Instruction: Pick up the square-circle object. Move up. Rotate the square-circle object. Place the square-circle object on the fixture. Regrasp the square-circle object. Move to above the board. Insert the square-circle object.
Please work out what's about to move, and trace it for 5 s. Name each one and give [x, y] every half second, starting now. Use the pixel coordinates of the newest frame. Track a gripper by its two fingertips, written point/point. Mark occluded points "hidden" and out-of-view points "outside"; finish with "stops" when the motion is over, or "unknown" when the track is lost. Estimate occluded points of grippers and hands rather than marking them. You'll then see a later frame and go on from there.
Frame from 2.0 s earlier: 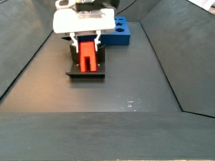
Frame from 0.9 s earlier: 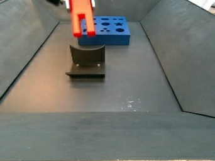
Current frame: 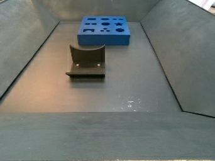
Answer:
gripper: outside outside outside outside outside outside outside outside outside [112, 1]/outside [114, 2]/[122, 0]

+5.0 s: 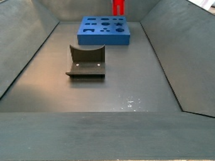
red two-pronged square-circle peg: [118, 3] [121, 3] [122, 3] [122, 3] [121, 4] [121, 4] [121, 6] [120, 7] [119, 8] stops
gripper: [114, 2]/[122, 0] outside [118, 2]/[126, 1] [118, 1]/[125, 0] [118, 1]/[125, 0] [118, 1]/[125, 1] [117, 5]/[124, 5] [116, 5]/[123, 4] stops

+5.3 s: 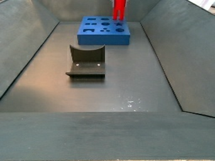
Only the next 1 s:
red two-pronged square-circle peg: [119, 9] [119, 13] [122, 16]
blue board with shaped holes: [104, 30] [104, 30] [109, 31]
gripper: [115, 6]/[123, 6] [115, 11]/[122, 11] [118, 16]/[125, 15]

